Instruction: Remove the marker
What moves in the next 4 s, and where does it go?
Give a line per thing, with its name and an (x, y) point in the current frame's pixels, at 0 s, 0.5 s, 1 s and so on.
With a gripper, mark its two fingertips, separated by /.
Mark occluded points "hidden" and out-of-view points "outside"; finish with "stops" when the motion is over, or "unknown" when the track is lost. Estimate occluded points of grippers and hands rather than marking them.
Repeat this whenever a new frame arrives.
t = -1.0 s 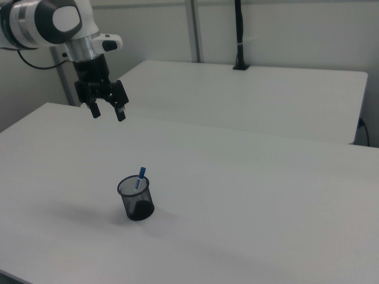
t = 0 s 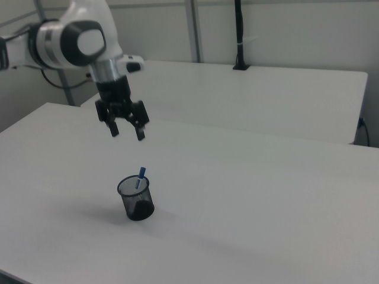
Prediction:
blue and white marker: (137, 191) (137, 191) (134, 187) (128, 176) (121, 165) (116, 167) (110, 180) (105, 193) (102, 199)
gripper: (142, 140)/(118, 136) (153, 166)/(134, 165) (149, 176)/(143, 176) (149, 168)/(144, 167) (142, 145)/(137, 144) (108, 146)/(104, 144) (109, 169)/(105, 168) (120, 165)/(105, 160) (117, 123)/(97, 118)

